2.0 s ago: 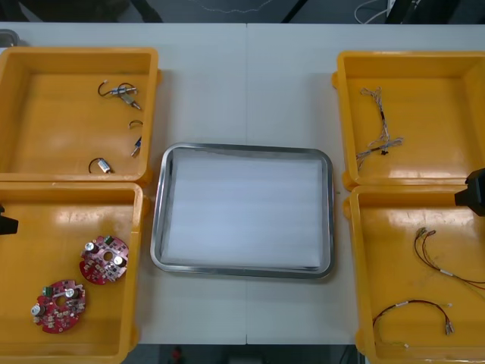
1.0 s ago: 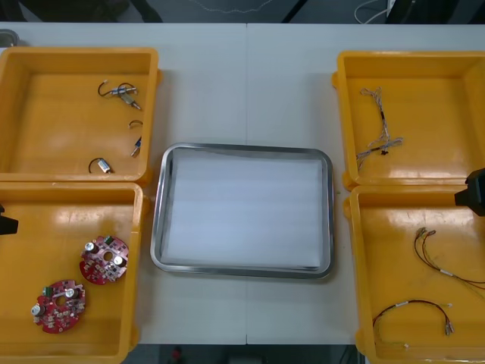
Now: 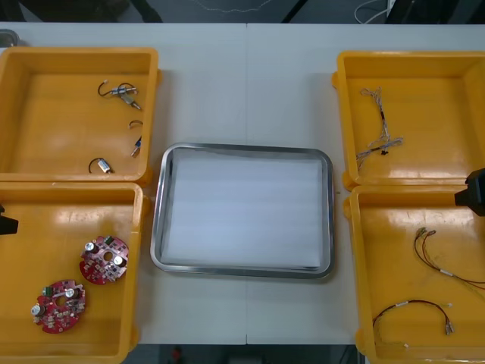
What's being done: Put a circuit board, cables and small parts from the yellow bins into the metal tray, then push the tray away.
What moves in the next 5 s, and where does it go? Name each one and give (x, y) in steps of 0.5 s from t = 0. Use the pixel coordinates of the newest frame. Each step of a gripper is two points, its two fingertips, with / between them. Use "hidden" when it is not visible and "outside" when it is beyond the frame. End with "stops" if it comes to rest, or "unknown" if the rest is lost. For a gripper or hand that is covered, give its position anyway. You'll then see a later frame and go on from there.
multicoloured cable harness: (450, 264) (450, 264) (450, 264) (450, 264) (450, 264) (450, 264) (450, 264) (450, 264) (450, 264) (452, 262) (458, 256)
robot's left gripper: (13, 228)/outside (13, 228)/outside (13, 228)/outside (22, 243)/outside (54, 258)/(27, 257) (63, 271)/(37, 269) (78, 279)/(53, 277) (81, 292)/(57, 290) (82, 293)/(58, 291) (83, 294)/(59, 291) (80, 293)/(69, 292)
robot's right gripper: (456, 201)/outside (456, 201)/outside (456, 201)/outside (456, 200)/outside (466, 230)/outside (466, 246)/outside (460, 266)/(477, 248) (450, 277)/(465, 259) (442, 284)/(456, 266) (445, 279)/(448, 275) (464, 263)/(464, 263)

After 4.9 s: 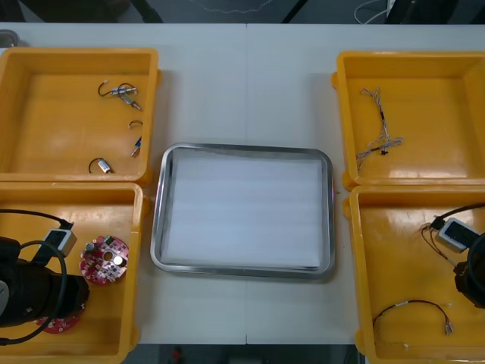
round red circuit board: (59, 306) (62, 285) (64, 263) (67, 242) (125, 227) (173, 224) (196, 239) stops
multicoloured cable harness: (457, 259) (462, 244) (467, 228) (471, 212) (457, 214) (448, 215) (447, 216) (446, 217) (432, 205) (371, 199) (309, 205)
robot's left gripper: (84, 294)/(64, 292) (72, 296)/(64, 295) (33, 289)/(24, 287) (94, 236)/(87, 231) (151, 216)/(145, 210) (197, 225)/(191, 219) (215, 238)/(209, 233) (225, 242)/(205, 227) (210, 217)/(187, 205) (190, 160)/(164, 154) (125, 125)/(98, 126)
robot's right gripper: (456, 270)/(456, 270) outside outside (479, 221)/(480, 221) (458, 220)/(458, 219) (456, 222)/(456, 222) (455, 224)/(455, 223) (454, 224)/(455, 224) (437, 210)/(437, 210) (378, 207)/(378, 207) (319, 210)/(319, 210)

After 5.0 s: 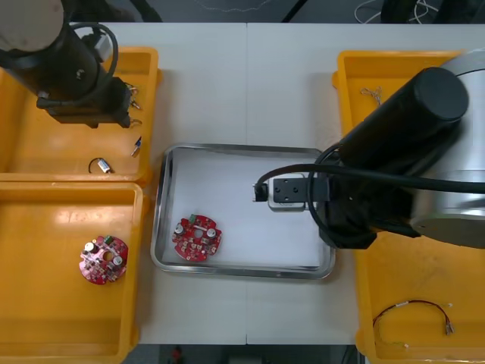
multicoloured cable harness: (309, 205) (286, 224) (279, 231) stops
small silver motor with wire: (102, 165) (102, 165) (102, 165) (102, 165) (102, 165) (100, 161) (91, 145) (96, 122) (143, 119) (164, 156) (177, 174)
robot's left gripper: (125, 125)/(98, 126) (98, 139)/(72, 142) (101, 151)/(75, 154) (117, 159)/(94, 162) (117, 166)/(94, 169) (110, 166)/(104, 166) (102, 143)/(95, 144) (103, 116)/(96, 116) (151, 110)/(144, 109) (181, 164)/(174, 161) (190, 173)/(184, 171)
robot's right gripper: (319, 210)/(319, 210) (278, 222)/(278, 222) (278, 234)/(278, 234) (273, 251)/(273, 226) (284, 233)/(286, 208) (304, 196)/(311, 170) (338, 151)/(351, 126) (388, 126)/(409, 107) (406, 119)/(432, 111) (414, 103)/(442, 100) (397, 97)/(422, 97)

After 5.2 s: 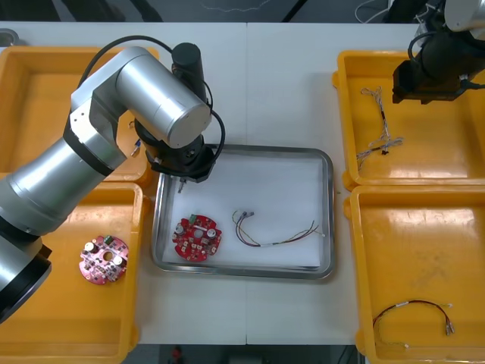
thin grey cable bundle: (380, 120) (380, 120) (380, 120) (381, 119) (385, 116) (382, 107) (378, 98) (358, 112) (327, 140) (296, 168) (279, 181)
robot's left gripper: (192, 175)/(186, 173) (203, 176)/(181, 168) (179, 133)/(153, 132) (134, 107)/(108, 104) (103, 99)/(79, 96) (100, 97)/(80, 89) (109, 98)/(92, 87) (108, 94)/(91, 84) (118, 95)/(100, 87) (123, 97)/(106, 88) (122, 99)/(106, 91)
robot's right gripper: (395, 103)/(419, 105) (385, 114)/(407, 117) (378, 123)/(400, 127) (380, 126)/(390, 128) (386, 125)/(386, 125) (400, 109)/(401, 109) (392, 96)/(393, 96) (352, 121)/(353, 121) (310, 144)/(310, 144) (283, 169)/(283, 168) (280, 180)/(280, 179)

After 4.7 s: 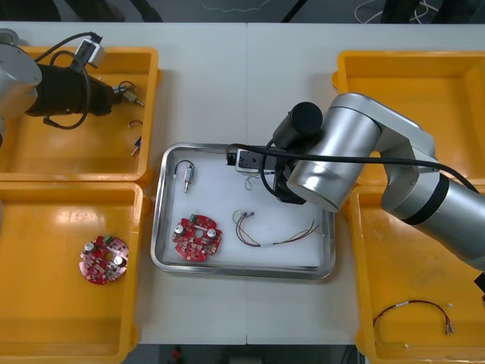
small silver motor with wire: (117, 90) (117, 89) (118, 83) (122, 86) (116, 89) (104, 93) (87, 111) (84, 128) stops
small silver motor with wire: (130, 95) (131, 93) (133, 82) (134, 85) (132, 87) (128, 90) (112, 101) (107, 105) stops
robot's left gripper: (122, 100)/(106, 91) (123, 98)/(106, 90) (120, 93)/(120, 92) (123, 95)/(123, 94) (125, 104)/(125, 104) (103, 102)/(103, 101) (83, 119)/(83, 119) (78, 134)/(75, 131) (85, 137)/(74, 123) (78, 127)/(59, 120) (89, 125)/(70, 119)
robot's right gripper: (284, 174)/(284, 173) (276, 189)/(278, 174) (286, 197)/(289, 172) (301, 178)/(306, 150) (321, 141)/(337, 116) (380, 139)/(408, 127) (454, 183)/outside (467, 220)/outside stops

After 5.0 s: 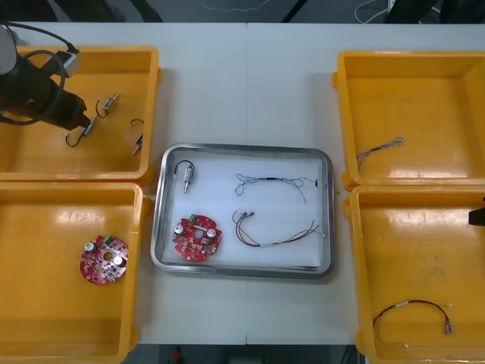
small silver motor with wire: (84, 131) (84, 131) (84, 131) (80, 133) (56, 109) (83, 116) (158, 146) (178, 164) (198, 183) (203, 187) (205, 187)
robot's left gripper: (89, 125)/(70, 119) (107, 133)/(89, 125) (103, 134)/(90, 127) (95, 133)/(90, 130) (74, 112)/(68, 108) (101, 115)/(93, 111) (175, 144)/(167, 140) (208, 175)/(201, 171) (214, 185)/(207, 181) (220, 192)/(199, 180) (206, 167)/(182, 157)
robot's right gripper: (470, 220)/outside (469, 220)/outside (466, 221)/outside (465, 222)/outside (464, 222)/outside (463, 223)/outside (463, 223)/outside (463, 223)/outside (463, 223)/outside (463, 223)/outside (457, 222)/outside

